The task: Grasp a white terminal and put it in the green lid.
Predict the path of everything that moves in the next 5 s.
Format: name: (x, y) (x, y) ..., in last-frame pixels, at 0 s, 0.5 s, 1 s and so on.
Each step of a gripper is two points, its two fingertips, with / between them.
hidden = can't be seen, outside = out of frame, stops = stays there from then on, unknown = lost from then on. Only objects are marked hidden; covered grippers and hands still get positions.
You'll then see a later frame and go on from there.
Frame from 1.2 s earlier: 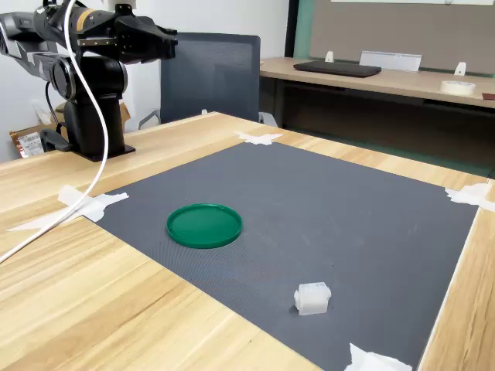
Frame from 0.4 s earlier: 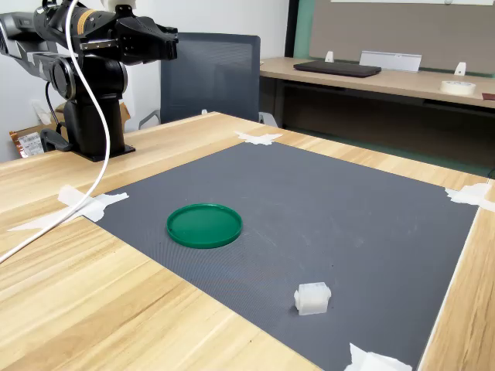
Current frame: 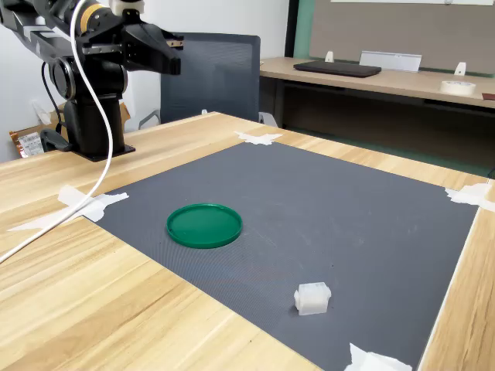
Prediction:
white terminal block: (312, 298) (312, 298) (312, 298) (312, 298) (312, 298) (312, 298) (312, 298) hidden hidden hidden (328, 270)
gripper: (179, 68)/(179, 68) (221, 39)/(221, 39) (246, 55)/(246, 55) (245, 84)/(245, 86) (260, 120)/(265, 130) (290, 180)/(304, 202) (306, 231)/(317, 266) (301, 270)/(311, 313) (294, 284)/(315, 327) (302, 297)/(308, 311) (320, 279)/(322, 287)

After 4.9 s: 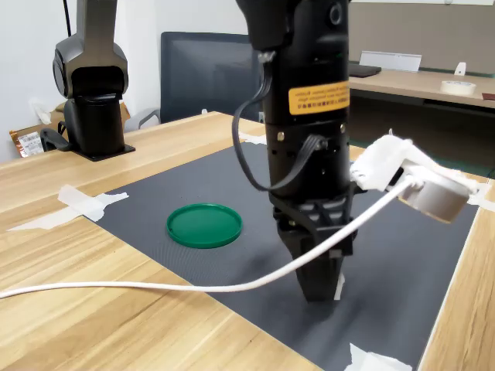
white terminal block: (326, 284) (339, 214) (290, 171) (254, 167) (225, 171) (201, 177) (198, 192) (195, 207) stops
gripper: (314, 288)/(317, 296) (332, 226)/(332, 231) (285, 175)/(284, 178) (235, 156)/(234, 159) (198, 171)/(197, 174) (198, 181)/(197, 185) (201, 181)/(200, 195) (199, 160)/(201, 173) (206, 129)/(207, 129) (202, 102)/(202, 102) (157, 57)/(157, 57)

